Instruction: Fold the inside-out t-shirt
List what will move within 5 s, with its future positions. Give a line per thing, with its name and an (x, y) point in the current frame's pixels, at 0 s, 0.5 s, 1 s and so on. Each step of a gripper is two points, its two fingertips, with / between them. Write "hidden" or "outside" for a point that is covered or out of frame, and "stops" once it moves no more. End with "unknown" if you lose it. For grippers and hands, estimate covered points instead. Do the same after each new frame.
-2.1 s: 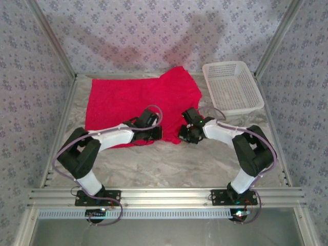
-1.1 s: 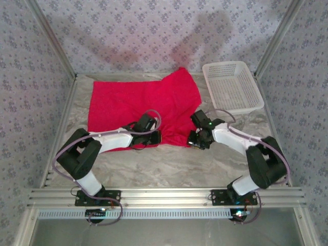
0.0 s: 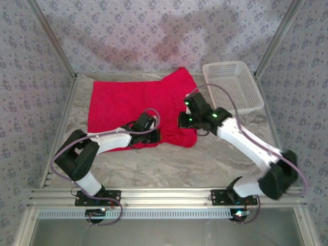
red t-shirt: (145, 110) (145, 110) (144, 110) (144, 110) (146, 112) (146, 113) (146, 113) (146, 114) stops
robot's left gripper: (159, 137)/(159, 137) (160, 136)/(160, 136) (160, 136)/(160, 136) (160, 135)/(160, 135) (157, 135)/(160, 135) (162, 137)/(169, 138) (170, 139)/(170, 139) (168, 163)/(171, 165) (154, 145)/(160, 145) (142, 133)/(146, 131) (132, 133)/(137, 131)
robot's right gripper: (180, 122)/(180, 122) (177, 136)/(185, 136) (177, 136)/(177, 136) (188, 130)/(188, 130) (188, 154)/(196, 153) (193, 144)/(196, 145) (183, 130)/(186, 131) (186, 122)/(186, 122) (185, 120)/(190, 121) (185, 141)/(189, 142) (183, 140)/(183, 140)

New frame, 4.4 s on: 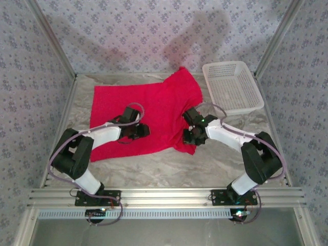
robot's left gripper: (143, 134)/(148, 132) (134, 134)/(139, 132) (118, 135)/(121, 132) (116, 134)/(119, 131) (105, 131)/(112, 126) (108, 125)/(114, 120) (102, 112)/(108, 107) (88, 139)/(94, 132) (87, 135)/(88, 134) (87, 128)/(87, 128) (89, 128)/(89, 128)
robot's right gripper: (186, 142)/(190, 142) (182, 141)/(184, 141) (189, 134)/(189, 134) (203, 153)/(203, 153) (195, 136)/(207, 139) (178, 110)/(187, 113) (183, 94)/(191, 98) (177, 103)/(187, 107) (180, 130)/(190, 132) (190, 159)/(200, 161) (193, 164)/(195, 164)

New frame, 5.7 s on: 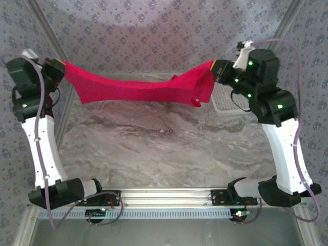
red t-shirt: (143, 88) (138, 90) (145, 106) (151, 122) (155, 132) (155, 133) (155, 133) (155, 131) stops
robot's left gripper: (60, 63)/(60, 63) (19, 39)/(19, 39) (49, 51)/(49, 51) (90, 95)/(95, 89) (105, 104)/(111, 98) (108, 131)/(113, 124) (97, 102)/(103, 95) (107, 100)/(112, 94) (109, 104)/(114, 98) (110, 102)/(115, 96) (114, 94)/(119, 88)
robot's right gripper: (215, 64)/(215, 64) (273, 59)/(273, 59) (248, 35)/(248, 35) (190, 63)/(197, 65) (179, 92)/(189, 95) (177, 121)/(187, 123) (176, 97)/(186, 101) (177, 95)/(182, 98) (178, 76)/(178, 76) (171, 81)/(181, 88) (175, 99)/(184, 105)

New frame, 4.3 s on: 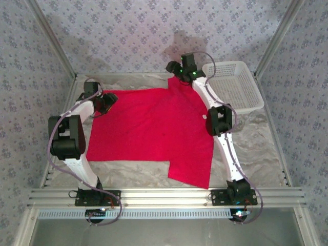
red t-shirt: (155, 129) (155, 129) (155, 129) (155, 129) (155, 129) (155, 129) (155, 129) (155, 128) (152, 127) (149, 126) (148, 125)
robot's left gripper: (111, 106)/(116, 100) (113, 96)/(118, 90) (114, 86)/(119, 81) (112, 90)/(118, 84) (103, 95)/(109, 90) (105, 91)/(111, 85) (106, 84)/(112, 78) (105, 93)/(111, 87) (107, 113)/(112, 106) (94, 110)/(98, 102) (113, 106)/(119, 100)
robot's right gripper: (169, 67)/(178, 73) (174, 95)/(184, 102) (173, 109)/(184, 114) (175, 110)/(186, 116) (176, 108)/(187, 114) (177, 108)/(187, 114) (176, 109)/(187, 115) (176, 102)/(188, 106) (172, 96)/(183, 101) (174, 85)/(184, 91) (173, 94)/(184, 99)

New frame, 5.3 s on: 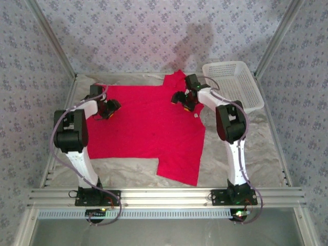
red t-shirt: (148, 125) (151, 113) (150, 112) (149, 112) (149, 112) (149, 112) (149, 112) (149, 112) (150, 114) (149, 113) (134, 104)
robot's left gripper: (113, 114)/(119, 108) (115, 100)/(121, 94) (104, 105)/(111, 98) (83, 134)/(89, 125) (84, 140)/(87, 134) (82, 139)/(85, 134) (84, 134)/(84, 133) (84, 135)/(84, 135) (82, 135)/(82, 135) (81, 134)/(81, 134) (56, 84)/(56, 84)
robot's right gripper: (174, 102)/(185, 108) (177, 88)/(187, 94) (178, 92)/(189, 98) (180, 119)/(194, 121) (185, 130)/(199, 132) (186, 134)/(199, 135) (186, 151)/(197, 152) (185, 165)/(196, 167) (194, 167)/(194, 167) (197, 155)/(197, 155) (212, 81)/(212, 81)

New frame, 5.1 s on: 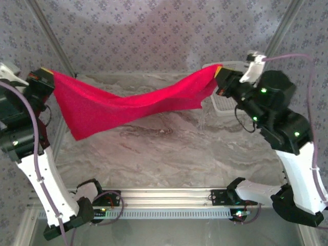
red t-shirt: (131, 101) (143, 115) (149, 130) (151, 126) (152, 121) (152, 120) (157, 132) stops
robot's left gripper: (46, 71)/(46, 71) (8, 47)/(8, 47) (60, 62)/(60, 62) (92, 93)/(92, 93) (94, 100)/(102, 91) (106, 128)/(113, 118) (99, 134)/(109, 125) (101, 123)/(110, 114) (97, 118)/(107, 109) (94, 116)/(103, 106) (94, 117)/(103, 107)
robot's right gripper: (220, 69)/(220, 69) (292, 55)/(292, 55) (228, 40)/(228, 40) (193, 67)/(193, 67) (184, 84)/(195, 88) (184, 126)/(194, 130) (200, 144)/(211, 148) (185, 112)/(194, 115) (181, 98)/(189, 100) (185, 97)/(189, 99) (187, 93)/(187, 93)

